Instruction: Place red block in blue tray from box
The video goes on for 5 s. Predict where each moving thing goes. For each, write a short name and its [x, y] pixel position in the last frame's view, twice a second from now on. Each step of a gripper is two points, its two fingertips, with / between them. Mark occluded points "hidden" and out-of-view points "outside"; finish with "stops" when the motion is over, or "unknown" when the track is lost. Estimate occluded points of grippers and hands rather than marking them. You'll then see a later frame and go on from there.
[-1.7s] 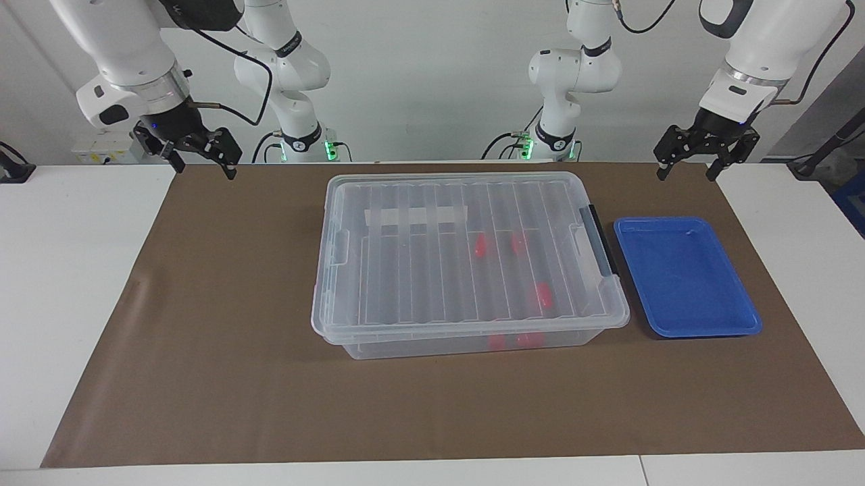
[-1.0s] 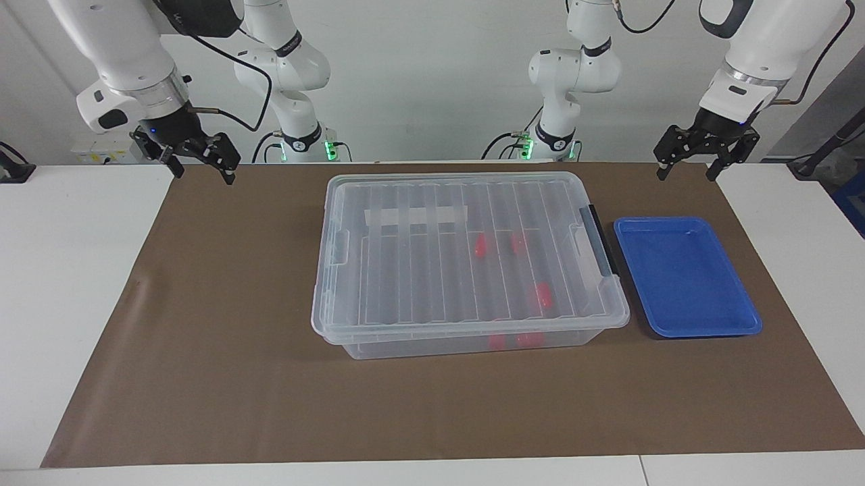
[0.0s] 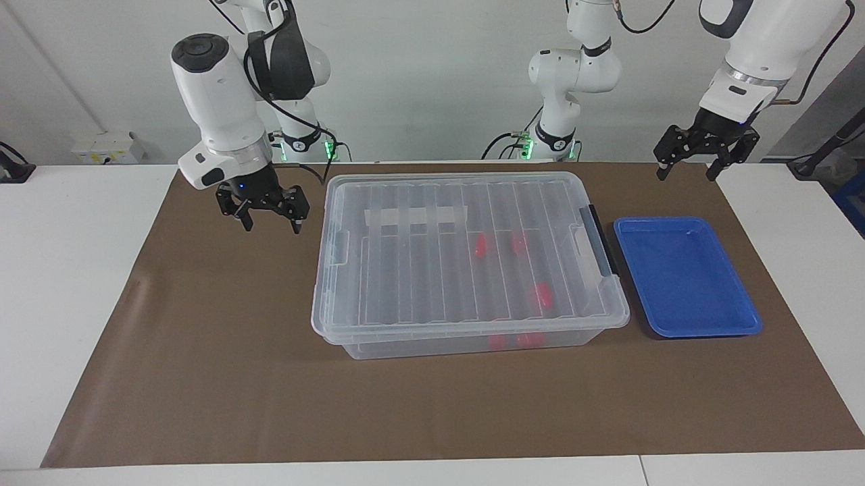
clear plastic box lid: [465, 251] [465, 251] [465, 251] [465, 251] [446, 251] [405, 252] [369, 253] [344, 254] [334, 254] stops
robot's left gripper: [665, 176]/[711, 177] [665, 176]/[711, 177] [665, 176]/[711, 177] [665, 176]/[711, 177] [665, 176]/[711, 177] [664, 176]/[710, 177] [661, 176]/[707, 177] [609, 189]/[646, 179] [558, 227]/[594, 216] [536, 268]/[571, 256] [538, 293]/[572, 281]
robot's right gripper: [252, 227]/[296, 230] [289, 243]/[332, 245] [298, 251]/[340, 253] [289, 254]/[330, 256] [270, 250]/[310, 254] [233, 253]/[275, 255] [195, 252]/[236, 255] [174, 249]/[214, 254] [167, 248]/[207, 252] [174, 247]/[217, 250] [185, 221]/[230, 227]

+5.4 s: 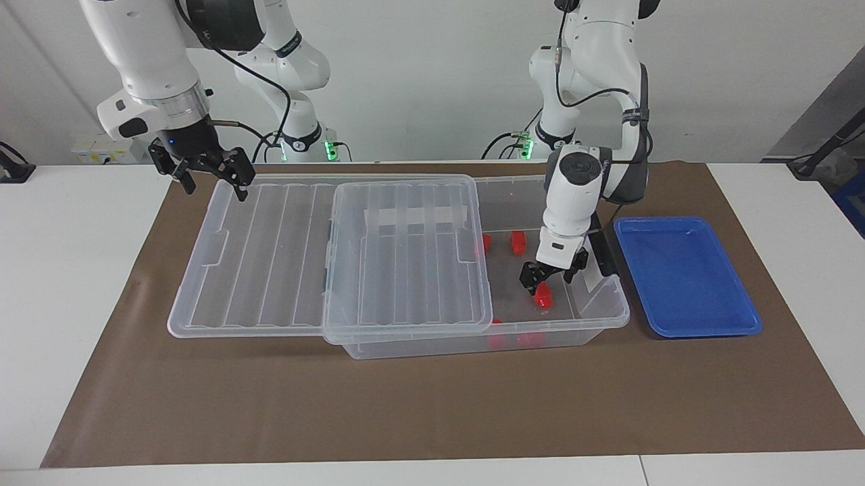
red block: [542, 294] [542, 294] [542, 294] [542, 294] [543, 294] [549, 290] [562, 277] [590, 257] [668, 242] [722, 236] [713, 254]
robot's left gripper: [534, 293]/[566, 282] [527, 294]/[559, 283] [524, 296]/[557, 286] [525, 297]/[556, 287] [532, 297]/[547, 292] [535, 296]/[547, 292] [551, 278]/[565, 273] [575, 253]/[589, 249] [653, 238]/[669, 235] [717, 230]/[733, 229] [704, 253]/[720, 252]
robot's right gripper: [194, 190]/[242, 197] [189, 178]/[237, 185] [181, 173]/[229, 181] stops

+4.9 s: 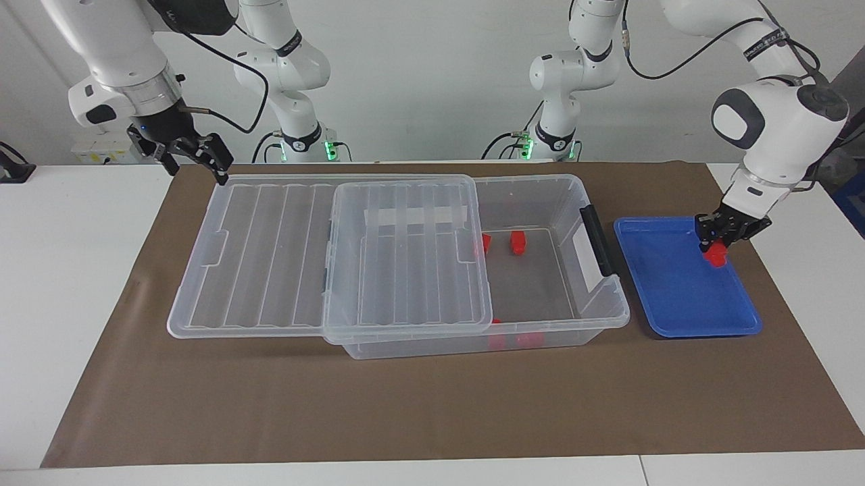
clear plastic box lid: [334, 254] [334, 254] [334, 254] [334, 254] [334, 254] [334, 254] [334, 254] [334, 254] [334, 254] [350, 254] [382, 252]
red block: [715, 252] [702, 267] [690, 285] [681, 293] [674, 295] [669, 296] stops
robot's left gripper: [706, 250]/[722, 249] [695, 264]/[709, 263] [679, 286]/[692, 284] [674, 293]/[688, 291] [664, 294]/[677, 292] [660, 294]/[673, 293] [660, 295]/[672, 293] [660, 295]/[672, 293] [650, 295]/[677, 292] [647, 292]/[681, 289] [658, 278]/[694, 276]
robot's right gripper: [176, 172]/[222, 181] [177, 172]/[223, 181] [177, 172]/[223, 181] [177, 172]/[223, 181] [177, 172]/[223, 181] [167, 182]/[204, 190] [174, 232]/[175, 232] [173, 263]/[173, 263] [179, 272]/[180, 272] [202, 271]/[203, 271] [236, 265]/[236, 265]

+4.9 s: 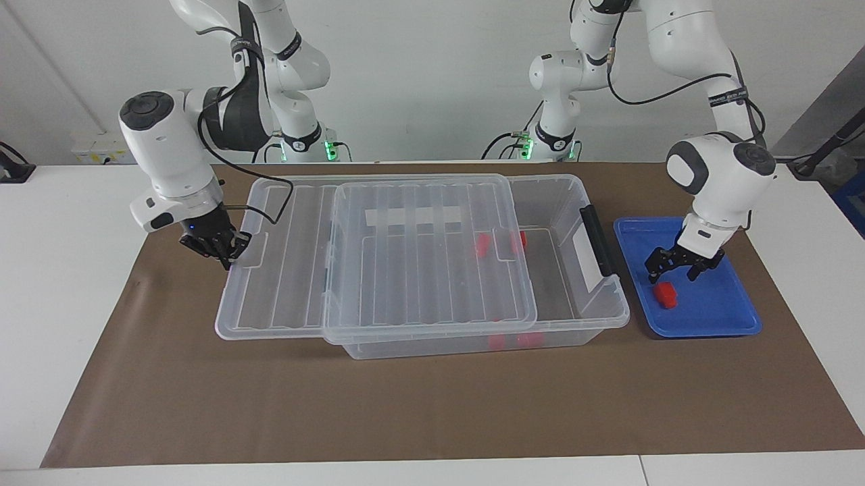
clear plastic box lid: [377, 252] [409, 252] [437, 251] [451, 251] [462, 251] stops
robot's left gripper: [656, 281]/[691, 278] [671, 262]/[710, 260] [662, 255]/[703, 256] [670, 218]/[713, 219] [656, 182]/[700, 185] [642, 181]/[686, 185] stops
robot's right gripper: [231, 267]/[231, 267] [263, 260]/[263, 260] [293, 254]/[293, 254] [308, 250]/[308, 250] [316, 248]/[316, 248] [317, 248]/[317, 248] [265, 245]/[277, 246] [191, 210]/[233, 218] [164, 180]/[210, 190] [172, 174]/[219, 182] [170, 173]/[217, 182]

